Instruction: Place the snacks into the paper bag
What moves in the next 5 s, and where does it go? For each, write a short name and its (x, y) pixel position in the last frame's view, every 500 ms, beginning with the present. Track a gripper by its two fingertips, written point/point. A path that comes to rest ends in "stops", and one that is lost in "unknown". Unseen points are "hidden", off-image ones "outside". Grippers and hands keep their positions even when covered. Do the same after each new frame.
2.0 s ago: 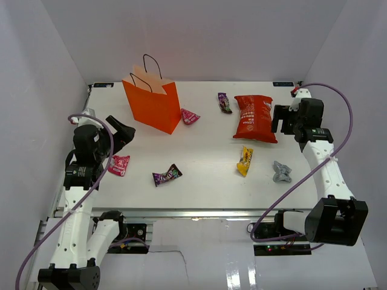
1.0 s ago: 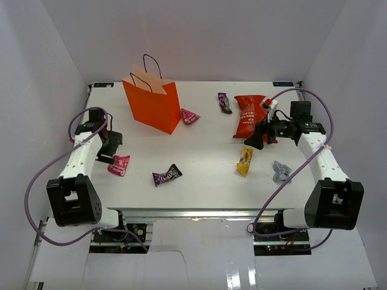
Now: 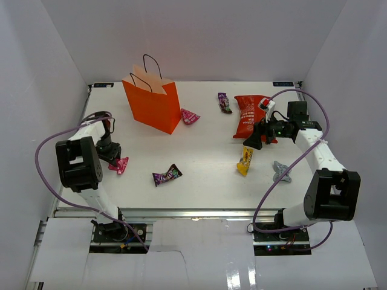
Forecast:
pink snack packet: (119, 164) (124, 140) (139, 68) (153, 59) (152, 72) hidden hidden hidden hidden hidden hidden
purple and brown candy packet: (167, 176) (167, 176) (167, 176) (167, 176) (167, 176) (167, 176) (167, 176) (167, 176) (167, 176) (170, 166) (171, 146)
robot's left gripper: (115, 166)/(117, 161) (118, 140)/(121, 135) (134, 65)/(137, 59) (148, 57)/(151, 52) (146, 72)/(150, 68) (141, 71)/(152, 59) (139, 56)/(156, 50) (117, 112)/(135, 106) (108, 137)/(125, 127) (108, 140)/(124, 129) (107, 140)/(123, 130)
robot's right gripper: (243, 143)/(252, 133) (244, 138)/(253, 128) (244, 137)/(252, 127) (244, 138)/(252, 128) (244, 139)/(252, 128) (244, 139)/(252, 128) (225, 159)/(226, 144) (193, 182)/(180, 166) (168, 187)/(161, 169) (167, 182)/(166, 176) (171, 150)/(171, 148)

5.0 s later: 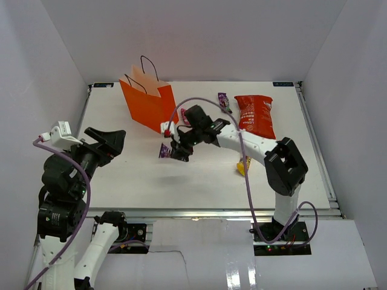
purple and brown candy packet: (173, 153) (155, 67) (146, 78) hidden hidden hidden hidden hidden hidden hidden hidden
large red chip bag: (255, 119) (255, 119) (255, 119) (255, 119) (255, 119) (255, 119) (255, 119) (255, 119) (252, 122) (243, 118) (231, 127)
robot's left gripper: (107, 140)/(123, 130) (111, 138)/(127, 129) (114, 141)/(129, 132) (118, 140)/(132, 131) (132, 144)/(145, 136) (144, 144)/(157, 137) (147, 146)/(158, 138) (149, 146)/(159, 137) (151, 145)/(161, 136) (167, 142)/(176, 136) (182, 126)/(194, 129)
robot's right gripper: (171, 156)/(171, 153) (152, 69)/(153, 67) (143, 80)/(145, 78) (141, 83)/(148, 73) (197, 72)/(210, 60) (268, 99)/(285, 103) (265, 99)/(276, 107) (258, 102)/(265, 108) (255, 106)/(255, 106) (245, 96)/(245, 96) (224, 113)/(224, 113)

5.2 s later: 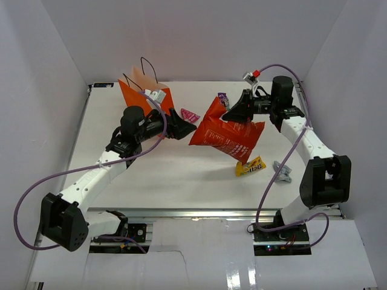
large red chip bag: (227, 131) (221, 139) (218, 142) (211, 138) (192, 112) (139, 36) (111, 38) (117, 49) (128, 67) (136, 78) (141, 91)
robot's left gripper: (184, 123)/(196, 127) (199, 127)/(208, 133) (204, 134)/(206, 134) (199, 136)/(200, 136) (181, 109)/(183, 108) (125, 41)/(127, 39) (101, 43)/(103, 41) (113, 48)/(116, 46) (124, 63)/(126, 61) (129, 73)/(131, 71) (134, 82)/(136, 80)
robot's right gripper: (222, 117)/(222, 117) (214, 125)/(214, 125) (213, 126)/(213, 126) (212, 129)/(211, 120) (243, 87)/(252, 75) (245, 98)/(257, 91) (245, 100)/(258, 94) (245, 103)/(258, 97) (247, 103)/(260, 98) (247, 106)/(259, 101) (246, 107)/(259, 102)

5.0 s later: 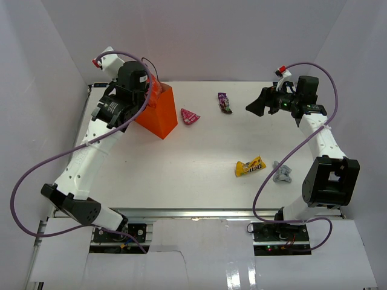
large red chip bag: (141, 91) (141, 100) (141, 99) stops
yellow candy packet: (250, 167) (250, 167) (250, 167) (250, 167) (242, 155) (217, 127) (168, 88) (142, 83) (149, 94) (153, 93) (154, 92)
robot's left gripper: (134, 81)/(136, 79) (123, 89)/(136, 75) (131, 66)/(150, 54) (138, 88)/(158, 90) (131, 128)/(148, 128) (131, 143)/(146, 141) (135, 159)/(148, 155) (137, 163)/(149, 158) (144, 163)/(156, 157) (162, 159)/(176, 151) (199, 137)/(215, 126)
robot's right gripper: (246, 107)/(259, 102) (246, 107)/(258, 102) (244, 131)/(250, 119) (250, 177)/(245, 161) (250, 169)/(249, 162) (221, 128)/(221, 125) (160, 90)/(161, 87) (139, 81)/(142, 77) (136, 83)/(144, 71) (195, 82)/(207, 70) (257, 134)/(272, 129)

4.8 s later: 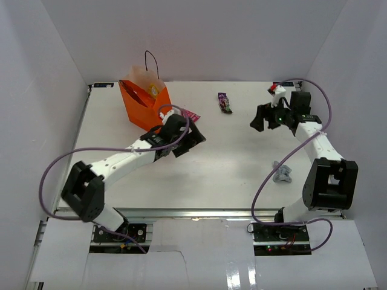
pink snack packet: (190, 117) hidden hidden (190, 117) (195, 120) (201, 120) (200, 100) (159, 76) (154, 86) (155, 92) (155, 92)
robot's left gripper: (188, 149)/(204, 138) (193, 134)/(206, 124) (183, 128)/(195, 119) (183, 121)/(189, 118) (187, 120)/(188, 120) (196, 124)/(197, 124) (195, 107)/(196, 107) (149, 79)/(150, 78) (146, 89)/(148, 88) (141, 80)/(158, 71) (141, 94)/(159, 91)
robot's right gripper: (250, 124)/(264, 119) (259, 135)/(274, 130) (257, 137)/(271, 133) (257, 135)/(270, 131) (256, 134)/(269, 130) (252, 135)/(264, 130) (250, 135)/(263, 129) (249, 135)/(261, 129) (249, 135)/(261, 128) (228, 115)/(241, 107) (220, 106)/(236, 104)

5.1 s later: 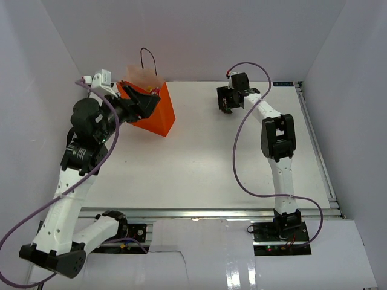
purple and brown candy packet: (224, 103) (223, 104) (223, 112) (216, 114) (207, 125) (205, 125) (202, 122) (198, 123) (192, 117) (160, 87) (146, 84)
robot's left gripper: (141, 100)/(158, 96) (150, 111)/(164, 105) (168, 115)/(181, 108) (190, 123)/(205, 114) (194, 120)/(206, 110) (192, 120)/(202, 112) (189, 126)/(202, 117) (189, 122)/(200, 113) (189, 115)/(192, 113) (138, 70)/(141, 67) (137, 77)/(146, 71)
robot's right gripper: (220, 107)/(237, 105) (222, 110)/(229, 109) (226, 118)/(228, 118) (217, 124)/(218, 122) (210, 135)/(211, 133) (207, 129)/(208, 127) (207, 122)/(208, 120) (199, 125)/(200, 123) (196, 130)/(203, 117) (228, 111)/(239, 94) (236, 122)/(248, 108)

